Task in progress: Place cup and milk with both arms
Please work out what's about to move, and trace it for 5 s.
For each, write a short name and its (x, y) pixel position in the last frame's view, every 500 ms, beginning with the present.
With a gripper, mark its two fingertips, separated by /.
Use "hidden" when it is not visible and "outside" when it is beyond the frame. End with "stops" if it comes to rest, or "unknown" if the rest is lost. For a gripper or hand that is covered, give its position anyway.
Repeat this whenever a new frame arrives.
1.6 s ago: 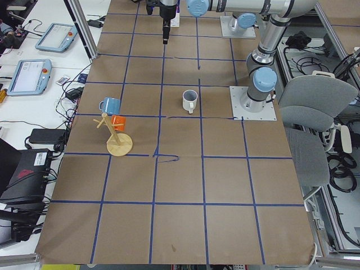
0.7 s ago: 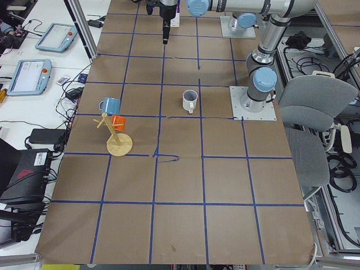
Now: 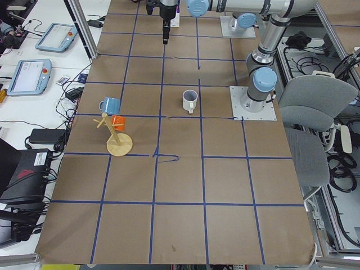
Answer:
white mug: (190, 101) (190, 101) (190, 101) (190, 101) (190, 101) (190, 101) (190, 101) (191, 101) (191, 101) (188, 99) (183, 97)
robot's left gripper: (165, 45)/(166, 34) (165, 45)/(166, 34) (165, 45)/(166, 34) (165, 45)/(166, 34) (166, 47)/(167, 36) (173, 63)/(173, 53) (185, 89)/(181, 78) (193, 95)/(190, 85) (191, 94)/(190, 91) (190, 92)/(189, 92) (183, 88)/(183, 88)
robot's right gripper: outside outside outside outside outside outside (170, 1)/outside (172, 5)/outside (172, 6)/outside stops

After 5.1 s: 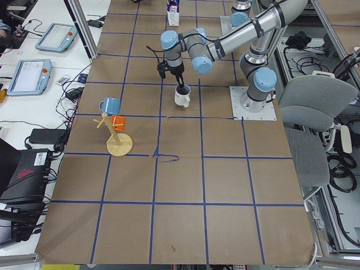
white mug: (182, 96) (176, 77) (168, 61) (156, 55) (143, 50) (138, 49) stops
blue and white milk carton: (173, 12) hidden hidden hidden (169, 2) (169, 3) (168, 4) (163, 7) (156, 12) (146, 19) (141, 23)
robot's left gripper: (182, 87)/(181, 87) (172, 73)/(171, 72) (168, 52)/(168, 52) (154, 42)/(153, 42) (138, 40)/(138, 39) (135, 43)/(135, 43) (136, 42)/(133, 39) (138, 37)/(131, 29) (151, 29)/(144, 21) (169, 37)/(163, 30) (179, 44)/(176, 35)
robot's right gripper: (172, 5)/(172, 2) (170, 1)/outside (169, 0)/outside (169, 0)/outside (169, 1)/outside (169, 1)/outside (168, 0)/outside outside (156, 1)/outside (145, 10)/(145, 7) (137, 17)/(137, 14)

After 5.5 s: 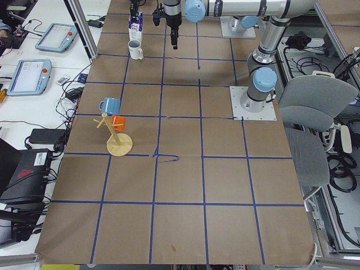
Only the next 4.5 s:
robot's right gripper: (135, 22)/(136, 19) (135, 26)/(136, 23) (135, 26)/(136, 24) (135, 28)/(136, 25) (134, 28)/(136, 24) (137, 17)/(140, 10) outside outside outside outside

